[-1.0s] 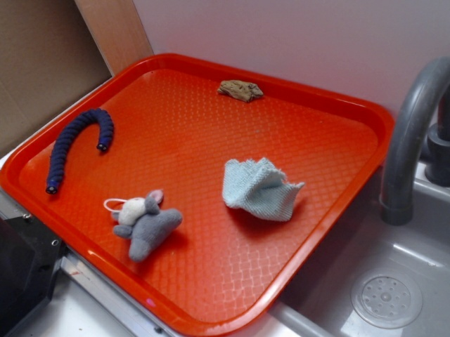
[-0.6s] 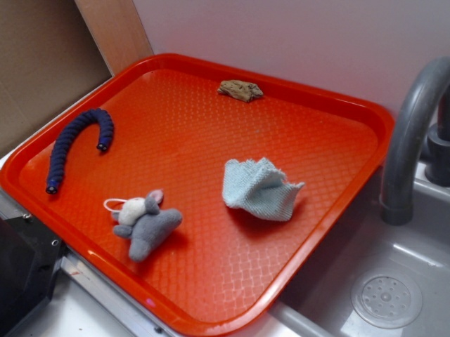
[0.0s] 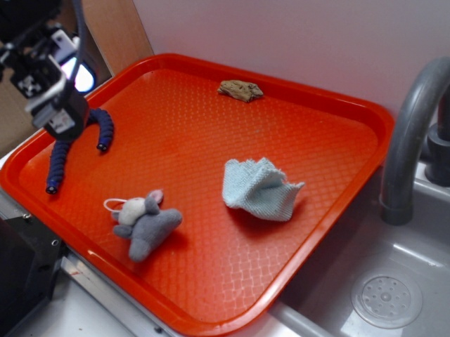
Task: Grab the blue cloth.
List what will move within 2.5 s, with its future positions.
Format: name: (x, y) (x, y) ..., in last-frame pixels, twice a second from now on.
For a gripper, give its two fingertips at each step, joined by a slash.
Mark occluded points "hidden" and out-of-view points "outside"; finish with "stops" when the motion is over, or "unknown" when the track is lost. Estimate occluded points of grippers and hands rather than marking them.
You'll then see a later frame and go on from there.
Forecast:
light blue cloth: (259, 190) (259, 190) (259, 190) (260, 185) (262, 177) (263, 171)
black robot gripper: (76, 133)/(89, 90) (96, 151)/(113, 104) (181, 209)/(187, 149) (221, 224)/(223, 167) (231, 212)/(234, 166) (239, 202)/(243, 165)

